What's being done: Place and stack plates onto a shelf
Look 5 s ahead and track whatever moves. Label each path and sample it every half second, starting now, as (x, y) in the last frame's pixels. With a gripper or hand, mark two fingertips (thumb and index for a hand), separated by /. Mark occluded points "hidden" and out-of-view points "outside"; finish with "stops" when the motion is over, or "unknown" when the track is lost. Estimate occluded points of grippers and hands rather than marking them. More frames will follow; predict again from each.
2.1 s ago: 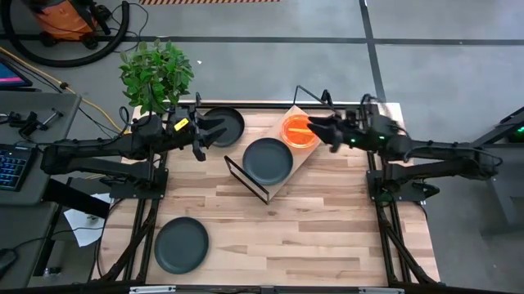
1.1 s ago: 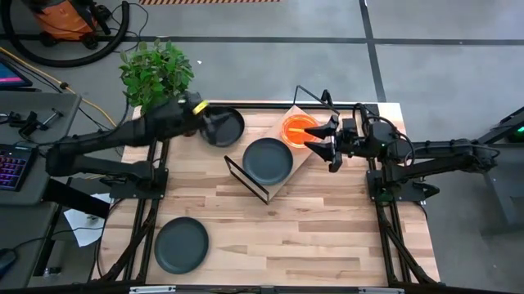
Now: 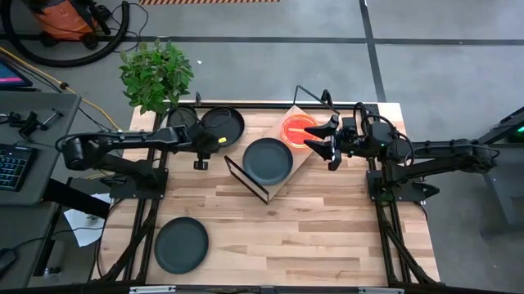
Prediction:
black plate: (223, 127) (223, 127) (221, 125) (239, 92) (251, 107) (264, 121) (274, 133) (282, 123) (286, 123) (270, 147) (268, 154)
robot's left gripper: (215, 144)/(215, 151) (216, 142)/(215, 148) (218, 142)/(218, 143) (237, 116)/(237, 116) (255, 128)/(255, 128) (260, 151)/(260, 151) (261, 155)/(261, 155) (263, 143)/(261, 148) (235, 115)/(236, 123) (200, 105)/(202, 112) (203, 109)/(206, 116)
robot's right gripper: (305, 141)/(305, 130) (305, 138)/(306, 129) (305, 139)/(305, 130) (305, 139)/(305, 130) (308, 126)/(307, 124) (300, 126)/(301, 131) (295, 131)/(297, 134) (300, 129)/(300, 129) (312, 124)/(312, 124) (291, 145)/(291, 145) (288, 147)/(288, 147)

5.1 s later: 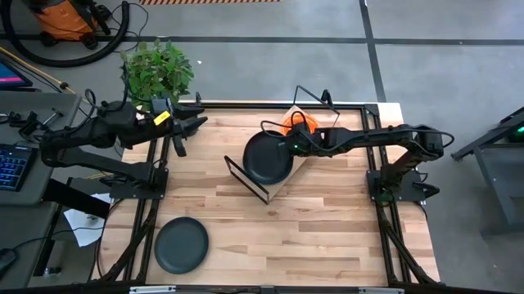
blue-gray plate: (181, 245) (181, 245) (181, 245) (181, 245) (181, 245) (181, 245) (181, 245) (184, 240) (201, 216) (217, 191) (249, 149)
robot's left gripper: (204, 109)/(206, 116) (204, 109)/(206, 116) (204, 109)/(206, 116) (220, 133)/(220, 140) (231, 149)/(230, 155) (219, 195)/(218, 201) (205, 218)/(201, 224) (199, 219)/(195, 225) (189, 228)/(189, 228) (210, 166)/(210, 166) (240, 104)/(240, 105)
robot's right gripper: (288, 147)/(288, 147) (284, 148)/(288, 148) (292, 148)/(301, 144) (315, 167)/(323, 163) (307, 154)/(309, 149) stops

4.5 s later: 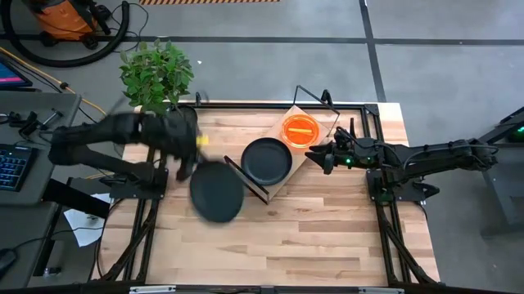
blue-gray plate: (217, 191) (249, 149) (263, 145) (264, 148) (264, 150) (265, 154) (265, 160) stops
robot's left gripper: (210, 166)/(210, 166) (240, 104)/(240, 105) (253, 129)/(253, 129) (253, 130)/(253, 130) (254, 130)/(254, 130) (253, 136)/(253, 136) (255, 138)/(256, 139) (255, 135)/(257, 139) (261, 105)/(264, 111) (244, 123)/(244, 129) (213, 131)/(212, 135)

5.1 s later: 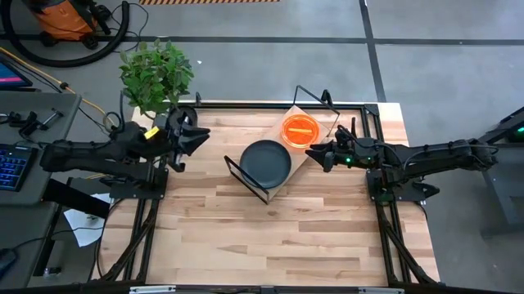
robot's left gripper: (209, 131)/(209, 134) (201, 128)/(201, 128) (206, 145)/(206, 145) (192, 146)/(192, 146) (192, 153)/(192, 153) (206, 161)/(206, 161) stops
robot's right gripper: (306, 151)/(310, 147) (306, 152)/(310, 148) (306, 153)/(309, 149) (305, 151)/(309, 147) (305, 151)/(309, 147) (307, 164)/(307, 158) (334, 167)/(333, 162) (341, 165)/(341, 165) (338, 167)/(338, 167) (330, 173)/(330, 173) (329, 174)/(329, 174)

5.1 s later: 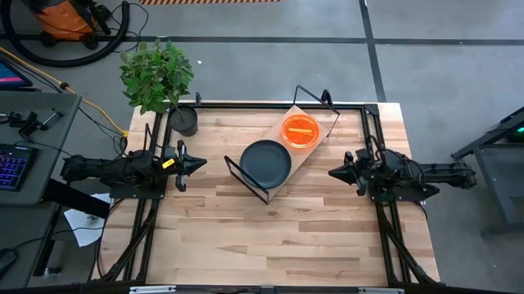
human hand: outside outside outside outside outside (2, 283)/(16, 276) (2, 283)/(16, 276) (2, 283)/(16, 276) (1, 269)/(12, 265) (0, 264)/(11, 260) (0, 264)/(11, 260)

